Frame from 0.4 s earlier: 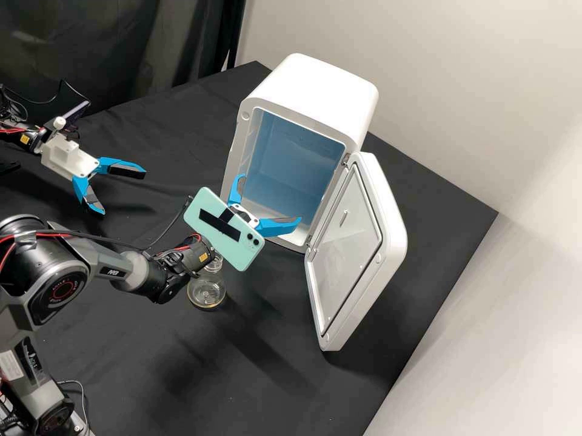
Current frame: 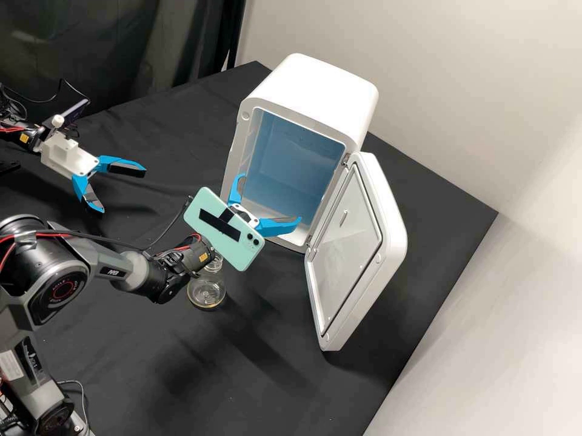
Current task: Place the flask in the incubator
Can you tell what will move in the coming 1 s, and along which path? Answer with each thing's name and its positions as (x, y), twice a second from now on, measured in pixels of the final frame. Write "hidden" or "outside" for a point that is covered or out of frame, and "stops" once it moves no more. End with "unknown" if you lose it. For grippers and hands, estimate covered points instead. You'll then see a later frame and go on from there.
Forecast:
robot's right gripper: (273, 217) (257, 233) (227, 269)

